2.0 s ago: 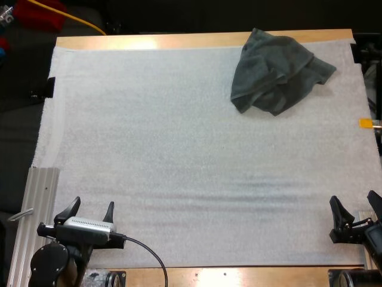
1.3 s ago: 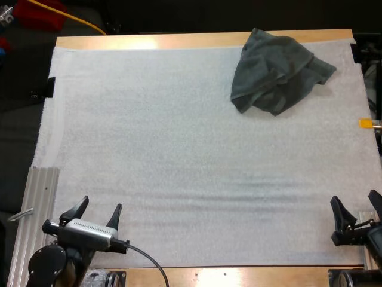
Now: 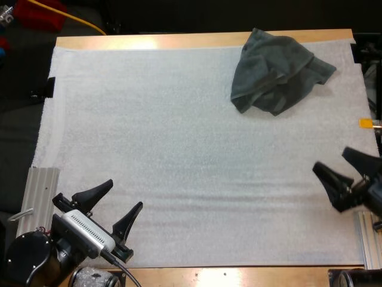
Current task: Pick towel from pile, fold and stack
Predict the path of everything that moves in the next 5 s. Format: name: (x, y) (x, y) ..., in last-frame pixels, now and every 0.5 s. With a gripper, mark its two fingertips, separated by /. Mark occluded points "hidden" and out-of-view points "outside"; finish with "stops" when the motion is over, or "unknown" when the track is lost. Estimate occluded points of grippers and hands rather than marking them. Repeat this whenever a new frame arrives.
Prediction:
dark gray towel: (270, 77) (270, 77) (270, 77) (270, 77) (270, 77) (270, 77) (270, 77) (270, 76) (270, 75) (273, 89) (271, 106)
robot's right gripper: (315, 167)/(347, 145) (280, 131)/(307, 117) (252, 110)/(279, 107) (237, 92)/(261, 97) (229, 88)/(248, 100) (229, 82)/(245, 96) (242, 82)/(250, 91) (240, 84)/(241, 85) (246, 66)/(246, 66) (263, 70)/(263, 70) (281, 67)/(281, 66)

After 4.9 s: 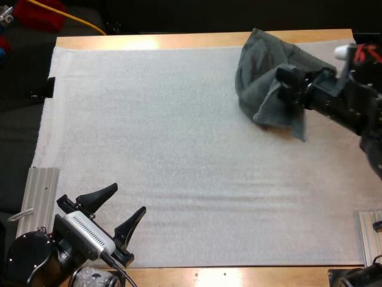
dark gray towel: (275, 100) (254, 137) (221, 195) (192, 203) (198, 177) (235, 148) stops
robot's left gripper: (118, 189)/(142, 209) (118, 189)/(142, 210) (118, 189)/(142, 210) (118, 189)/(142, 210) (118, 189)/(142, 210) (118, 189)/(142, 210) (118, 189)/(142, 210) (118, 189)/(142, 210) (118, 189)/(143, 210) (119, 193)/(143, 213) (117, 209)/(141, 225)
robot's right gripper: (280, 67)/(281, 67) (244, 108)/(245, 108) (209, 169)/(210, 169) (191, 181)/(191, 180) (207, 130)/(207, 130) (252, 107)/(264, 103) (254, 127)/(283, 114) (267, 144)/(295, 128) (264, 154)/(288, 136) (254, 153)/(276, 136) (248, 150)/(271, 135)

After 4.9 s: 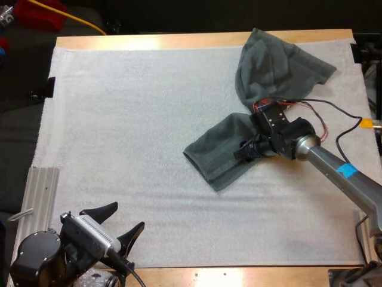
dark gray towel: (233, 148) (232, 148) (232, 148) (223, 150) (214, 151) (196, 147) (184, 147) (199, 156) (208, 152) (214, 154) (217, 156)
robot's left gripper: (119, 206)/(142, 223) (117, 218)/(141, 232) (120, 210)/(143, 226) (120, 205)/(144, 222) (120, 205)/(144, 222) (122, 206)/(145, 224) (122, 206)/(145, 224) (122, 206)/(145, 224) (122, 206)/(145, 224) (135, 205)/(156, 218) (152, 202)/(169, 213)
robot's right gripper: (249, 151)/(271, 135) (253, 143)/(267, 134) (261, 137)/(262, 137) (256, 132)/(257, 132) (235, 124)/(235, 123) (194, 124)/(195, 123) (195, 133)/(196, 133) (242, 158)/(242, 157) (268, 135)/(269, 135) (276, 154)/(277, 154) (286, 149)/(287, 149)

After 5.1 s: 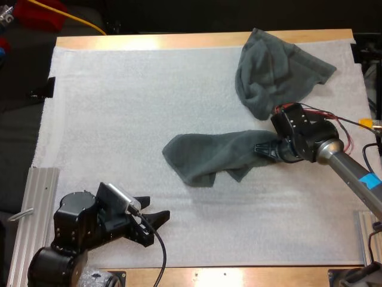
dark gray towel: (217, 156) (213, 162) (209, 168) (202, 177) (206, 175) (210, 174) (217, 176) (223, 176) stops
robot's left gripper: (153, 199)/(170, 210) (158, 198)/(174, 209) (158, 198)/(174, 209) (158, 198)/(174, 209) (158, 198)/(174, 209) (158, 198)/(174, 209) (159, 197)/(176, 206) (176, 191)/(190, 191) (197, 195)/(214, 192) (206, 195)/(221, 189) (210, 191)/(219, 188)
robot's right gripper: (284, 149)/(285, 149) (276, 163)/(276, 163) (249, 186)/(249, 186) (218, 187)/(218, 187) (226, 178)/(226, 178) (240, 148)/(240, 148) (255, 155)/(256, 154) (266, 153)/(266, 153) stops

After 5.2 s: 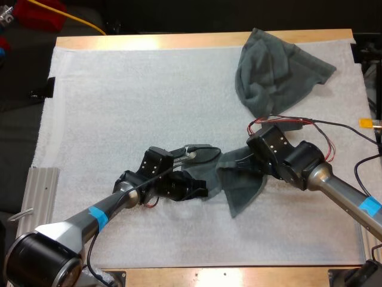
dark gray towel: (223, 176) (225, 168) (227, 159) (227, 171) (220, 200) (216, 214) (219, 207) (221, 196) (220, 192) (220, 189) (220, 186)
robot's left gripper: (212, 189)/(215, 188) (211, 186)/(212, 186) (190, 169)/(190, 170) (170, 171)/(170, 171) (163, 204)/(163, 204) (157, 211)/(157, 212) (169, 191)/(170, 191) (181, 169)/(181, 169) (183, 153)/(183, 152) (186, 150)/(187, 150) (170, 138)/(172, 136)
robot's right gripper: (266, 153)/(266, 153) (267, 155)/(267, 155) (272, 146)/(273, 146) (272, 156)/(272, 156) (263, 196)/(264, 196) (263, 209)/(264, 208) (255, 192)/(255, 191) (252, 165)/(252, 165) (249, 151)/(249, 152) (250, 132)/(250, 132) (249, 128)/(257, 135)

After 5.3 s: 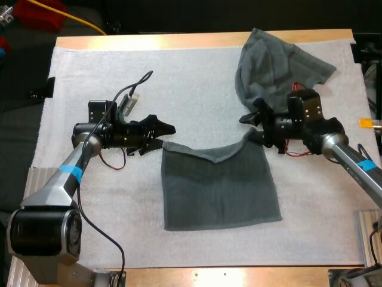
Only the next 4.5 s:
robot's left gripper: (171, 136)/(179, 121) (173, 127)/(178, 107) (155, 119)/(158, 100) (145, 114)/(153, 100) (138, 148)/(155, 139) (135, 177)/(157, 173) (132, 211)/(154, 209) (138, 220)/(159, 218) (144, 218)/(164, 217) (150, 218)/(168, 219)
robot's right gripper: (243, 118)/(254, 129) (242, 109)/(252, 121) (252, 101)/(264, 113) (258, 107)/(274, 112) (273, 139)/(292, 139) (270, 177)/(291, 171) (283, 208)/(304, 204) (279, 213)/(299, 214) (275, 212)/(292, 216) (273, 209)/(288, 216)

